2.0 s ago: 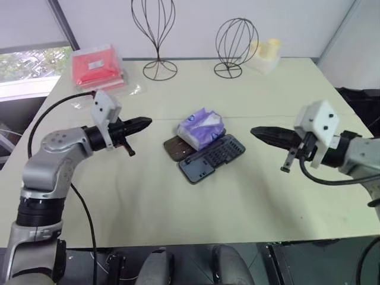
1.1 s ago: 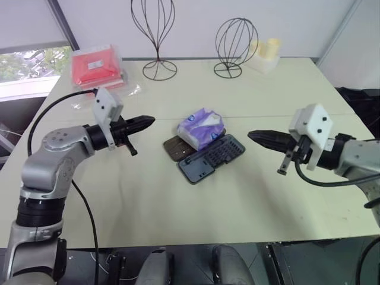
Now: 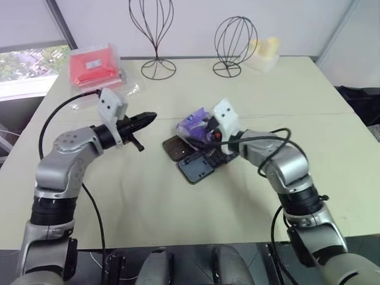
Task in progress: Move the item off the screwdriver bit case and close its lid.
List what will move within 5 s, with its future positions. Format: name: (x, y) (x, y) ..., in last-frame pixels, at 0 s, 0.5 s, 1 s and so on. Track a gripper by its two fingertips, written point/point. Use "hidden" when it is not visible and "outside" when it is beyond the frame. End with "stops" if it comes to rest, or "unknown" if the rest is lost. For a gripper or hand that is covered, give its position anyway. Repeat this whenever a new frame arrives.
purple tissue pack: (201, 129) (200, 125) (215, 112) (287, 104) (357, 123) (341, 143) stops
left gripper: (157, 113)/(157, 115) (157, 114)/(157, 116) (157, 115)/(157, 116) (159, 115)/(159, 116) (160, 116)/(160, 118) (158, 116)/(158, 118) (160, 120)/(160, 122) (164, 120)/(168, 126) (169, 117)/(180, 133) (168, 128)/(176, 138) (172, 136)/(172, 138)
right gripper: (185, 139)/(204, 119) (186, 137)/(200, 120) (205, 120)/(212, 112) (276, 110)/(282, 104) (345, 123)/(354, 118) (331, 138)/(350, 134) (267, 113)/(290, 106) (238, 108)/(261, 99) (232, 113)/(253, 104) (235, 114)/(257, 105) (236, 114)/(258, 104)

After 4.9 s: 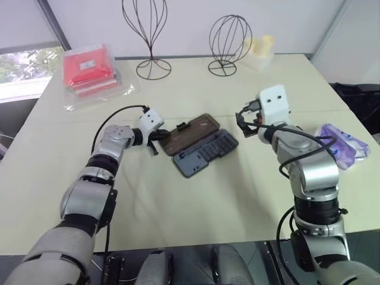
screwdriver bit case with brown lid: (198, 145) (203, 179) (203, 184) (202, 188) (202, 189) (202, 189) (202, 189) (202, 189) (202, 189) (198, 185) (194, 185)
left gripper: (170, 132)/(170, 134) (179, 152)/(180, 154) (179, 156)/(179, 158) (178, 160)/(178, 161) (173, 141)/(179, 152) (172, 154)/(175, 162) (176, 185)/(176, 187) (178, 199)/(178, 201) (176, 204)/(176, 206) (176, 202)/(176, 205) (178, 197)/(178, 198)
right gripper: (236, 114)/(258, 105) (239, 112)/(261, 103) (238, 113)/(260, 104) (238, 114)/(259, 104) (236, 120)/(257, 108) (226, 136)/(244, 119) (216, 152)/(228, 132) (209, 161)/(219, 141) (204, 163)/(213, 143) (207, 159)/(210, 154) (205, 158)/(207, 156)

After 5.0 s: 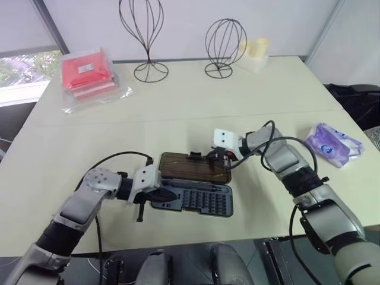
purple tissue pack: (334, 145) (335, 145) (335, 145) (337, 145) (340, 147) stops
screwdriver bit case with brown lid: (194, 185) (192, 185) (188, 181) (188, 179) (189, 180) (191, 183) (191, 187) (191, 192) (192, 195) stops
left gripper: (178, 197)/(178, 198) (178, 150)/(178, 152) (161, 124)/(161, 126) (158, 155)/(158, 157) (163, 157)/(163, 159) (170, 157)/(170, 159) (176, 159)/(175, 160) (181, 160)/(181, 162) (187, 163)/(186, 165) (195, 174)/(194, 176) (197, 177)/(197, 178)
right gripper: (205, 158)/(207, 156) (198, 152)/(198, 150) (197, 150)/(197, 147) (198, 150)/(198, 147) (208, 159)/(210, 133) (233, 154)/(243, 129) (224, 172)/(231, 154) (215, 189)/(218, 180) (205, 211)/(205, 209) (194, 212)/(194, 210) (193, 213)/(193, 211)

